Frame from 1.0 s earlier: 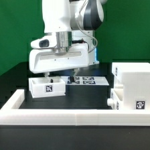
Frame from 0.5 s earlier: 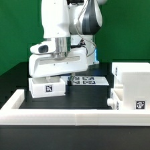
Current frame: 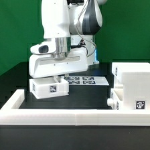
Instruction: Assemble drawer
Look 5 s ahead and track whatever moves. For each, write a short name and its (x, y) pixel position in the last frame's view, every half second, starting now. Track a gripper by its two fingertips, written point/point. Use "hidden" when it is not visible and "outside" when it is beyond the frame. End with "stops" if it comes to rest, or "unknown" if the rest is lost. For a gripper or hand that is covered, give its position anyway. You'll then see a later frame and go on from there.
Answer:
white drawer with knob: (49, 87) (52, 88) (72, 79) (78, 78) (80, 82) (86, 84) (89, 84) (90, 85) (92, 86) (99, 86) (102, 87)
gripper: (59, 87)/(61, 87) (63, 87)/(64, 87) (83, 80)/(84, 80) (85, 78)/(86, 78) (79, 80)/(79, 80) (78, 83)/(78, 82) (79, 82)/(79, 82) (80, 83)/(80, 82) (81, 84)/(81, 83) (88, 84)/(88, 84) (89, 85)/(89, 85)

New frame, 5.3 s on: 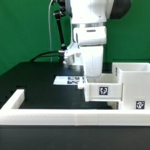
white drawer with knob: (103, 88) (106, 87) (111, 88) (112, 88) (112, 88) (112, 88) (113, 88) (119, 87) (124, 87) (127, 87) (131, 87)
gripper: (91, 85)/(91, 85) (94, 85)/(94, 85) (100, 86)/(99, 85) (100, 87)/(98, 84) (102, 76)/(99, 71) (88, 65)/(86, 61) (83, 82)/(80, 76) (86, 93)/(85, 85) (102, 93)/(99, 86) (107, 93)/(103, 86) (114, 92)/(109, 85)

